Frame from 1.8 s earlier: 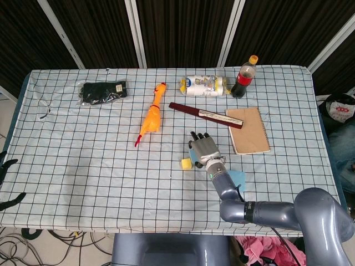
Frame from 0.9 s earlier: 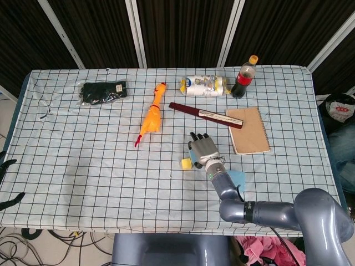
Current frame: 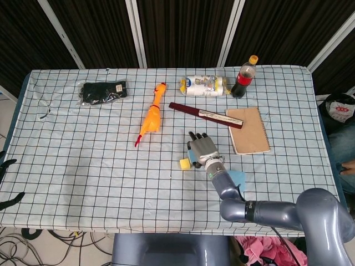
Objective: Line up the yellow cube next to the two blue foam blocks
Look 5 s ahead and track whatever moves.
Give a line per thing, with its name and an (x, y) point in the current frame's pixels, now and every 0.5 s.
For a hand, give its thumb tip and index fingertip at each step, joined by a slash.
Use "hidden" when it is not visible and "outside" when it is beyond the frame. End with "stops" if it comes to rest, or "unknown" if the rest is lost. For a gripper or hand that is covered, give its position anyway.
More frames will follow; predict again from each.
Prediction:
small blue foam block: (195, 156) (200, 156) (207, 166) (212, 173) (214, 175) (216, 177) stops
right robot hand: (194, 163)/(189, 148) (199, 163)/(195, 148) (205, 173)/(202, 157) (211, 180)/(209, 164) (212, 182)/(211, 166) (213, 185)/(211, 168) stops

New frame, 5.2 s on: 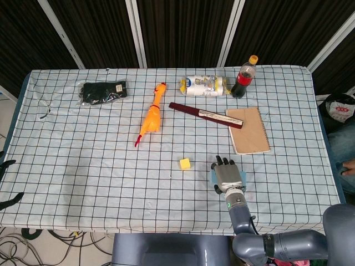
right robot hand: (216, 186)/(212, 168) (217, 187)/(214, 170) (216, 188)/(213, 171) (215, 188)/(210, 161) (199, 177)/(195, 152) (188, 171)/(181, 151) (185, 172)/(180, 156) (185, 170)/(181, 157) (184, 169)/(180, 158) (184, 169)/(180, 158) (183, 171)/(180, 161)

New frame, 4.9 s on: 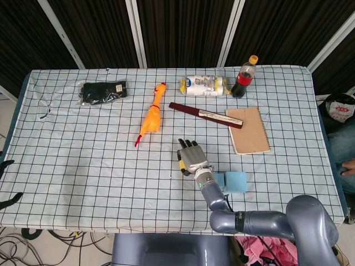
yellow cube: (184, 165) (187, 172) (201, 177) (200, 182) (200, 181) (201, 180) (202, 180) (203, 180) stops
right robot hand: (183, 170)/(180, 160) (186, 176)/(183, 166) (199, 182)/(197, 171) (198, 188)/(196, 177) (197, 186)/(196, 175) (198, 185)/(197, 174) (200, 185)/(198, 175) (201, 185)/(200, 175) stops

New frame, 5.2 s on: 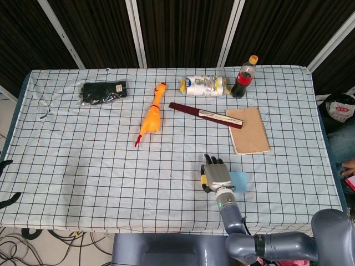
right robot hand: (204, 185)/(202, 175) (204, 187)/(201, 169) (204, 188)/(199, 164) (200, 192)/(194, 170) (200, 193)/(194, 175) (202, 193)/(195, 176) (203, 193)/(197, 177) (204, 194)/(198, 178) (206, 194)/(200, 178) (206, 193)/(200, 177) (205, 189)/(198, 168)

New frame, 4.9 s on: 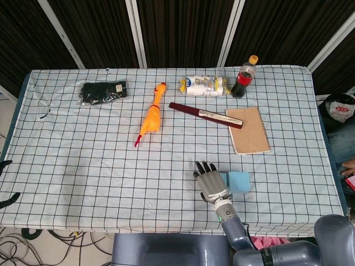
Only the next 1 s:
right robot hand: (202, 193)/(195, 175) (217, 174)/(212, 142) (270, 191)/(275, 159)

